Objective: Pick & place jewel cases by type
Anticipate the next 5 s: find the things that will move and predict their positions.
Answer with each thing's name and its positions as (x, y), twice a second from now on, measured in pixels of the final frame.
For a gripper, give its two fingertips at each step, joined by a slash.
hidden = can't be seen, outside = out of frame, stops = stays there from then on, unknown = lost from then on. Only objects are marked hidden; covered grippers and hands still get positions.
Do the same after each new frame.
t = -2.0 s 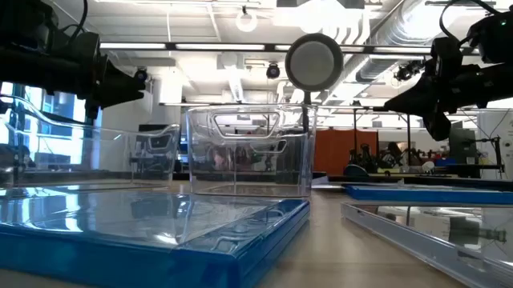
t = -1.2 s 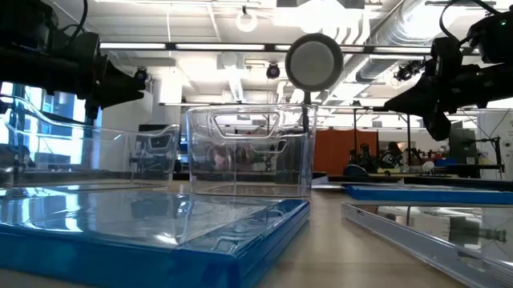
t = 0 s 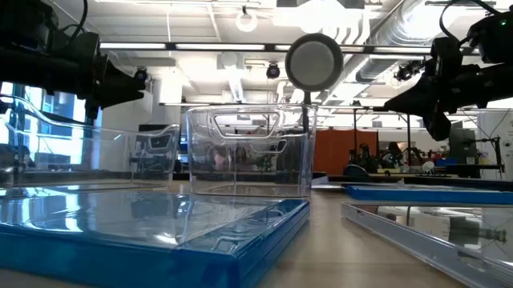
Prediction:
robot's left gripper: (141, 88)/(143, 80) (141, 88)/(143, 80) (141, 88)/(143, 80) (141, 88)/(143, 79) (137, 21)/(132, 7) outside outside (204, 24)/(204, 10) stops
robot's right gripper: (385, 106)/(385, 106) (385, 106)/(385, 106) (385, 106)/(385, 106) (385, 106)/(385, 106) (386, 53)/(386, 53) outside (396, 61)/(396, 61) (412, 153)/(413, 155) (391, 161)/(405, 173) (382, 172)/(397, 185) (366, 175)/(379, 189)

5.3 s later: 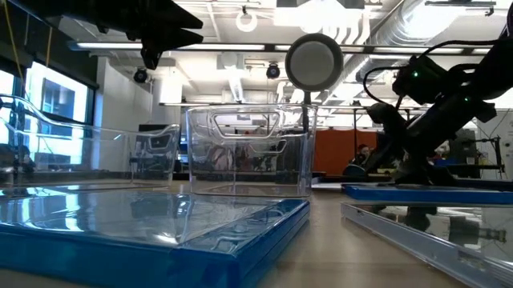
clear jewel case: (327, 183) (330, 175) (327, 175) (314, 178) (305, 171) (301, 166) (299, 166) (298, 165) (296, 164) (295, 162) (314, 143)
clear plastic bin: (251, 150) (248, 150) (246, 150) (238, 149) (231, 148) stops
robot's right gripper: (362, 172)/(373, 185) (351, 158)/(359, 170) (345, 160)/(352, 171) (331, 166)/(339, 177) (324, 151)/(330, 164) (311, 146)/(318, 159) (302, 155)/(310, 166) (296, 161)/(305, 173) (299, 165)/(303, 170) (299, 163)/(301, 166) (314, 140)/(315, 142)

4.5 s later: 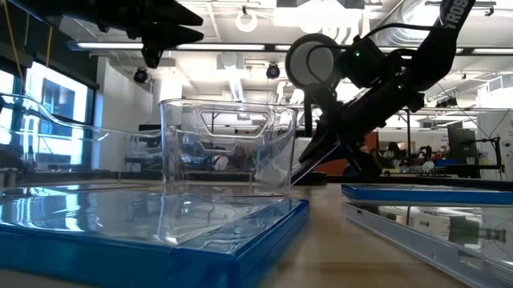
clear jewel case: (295, 162) (314, 143) (302, 101) (270, 85) (244, 109) (223, 138) (223, 147) (230, 149) (230, 158) (229, 175) (228, 187)
robot's right gripper: (299, 163)/(301, 166) (314, 140)/(315, 142) (312, 90)/(312, 91) (265, 85)/(266, 87) (237, 102)/(238, 103) (235, 117)/(240, 122) (236, 117)/(241, 123) (241, 124)/(250, 133) (245, 129)/(256, 139) (258, 114)/(268, 124) (368, 28)/(366, 45)

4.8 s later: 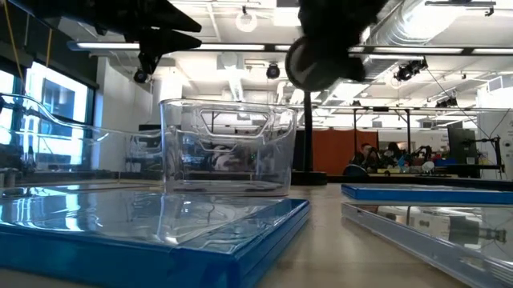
blue disc case: (143, 229) (143, 229) (143, 229) (143, 229) (143, 229) (143, 229) (143, 229) (137, 229) (124, 228) (116, 226) (115, 226)
clear jewel case with black tray: (463, 237) (463, 237) (463, 237) (463, 237) (463, 237) (461, 237) (458, 237) (449, 240) (433, 242) (426, 242) (426, 242)
robot's left gripper: (201, 30)/(201, 15) outside outside (312, 54)/(311, 47) (326, 96)/(334, 85) (342, 114)/(356, 100) (335, 138)/(347, 130) (328, 169)/(338, 165) (319, 181)/(327, 179) (305, 162)/(313, 156) (311, 182)/(320, 181)
robot's right gripper: (305, 65)/(310, 77) (472, 44)/(461, 60) outside outside outside outside outside outside outside outside outside

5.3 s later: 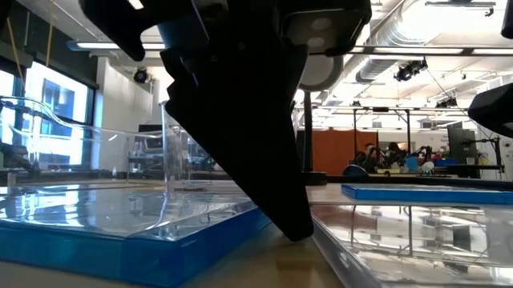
clear jewel case with black tray: (426, 242) (428, 230) (414, 210) (378, 195) (341, 206) (304, 218) (296, 220) stops
robot's left gripper: (314, 185)/(323, 185) (320, 164)/(330, 162) (291, 164)/(296, 165) (272, 116)/(274, 111) (221, 136)/(219, 137) (210, 141)/(208, 144) (179, 135)/(177, 141) (181, 45)/(182, 38) (44, 76)/(37, 74) (14, 38)/(14, 38) outside
robot's right gripper: outside outside outside (481, 214)/(481, 214) (409, 198)/(409, 198) (414, 222)/(414, 222) (416, 225)/(416, 225) (426, 227)/(426, 227) (425, 226)/(425, 226) stops

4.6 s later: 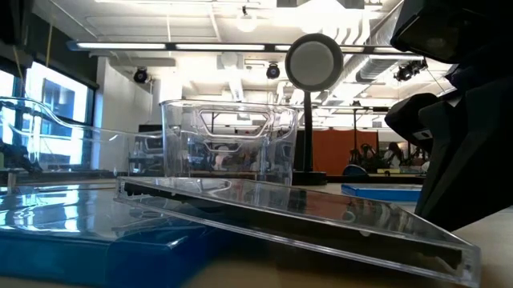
clear plastic bin: (84, 150) (84, 150) (84, 150) (84, 150) (83, 150) (79, 150) (79, 151) (109, 151) (117, 152) stops
robot's left gripper: (15, 25)/(15, 25) outside (1, 50)/outside (11, 89)/outside (19, 130)/outside (67, 142)/(66, 142) (97, 147)/(97, 147) (128, 144)/(128, 144) (129, 144)/(126, 144) (151, 100)/(150, 95) (182, 66)/(178, 61)

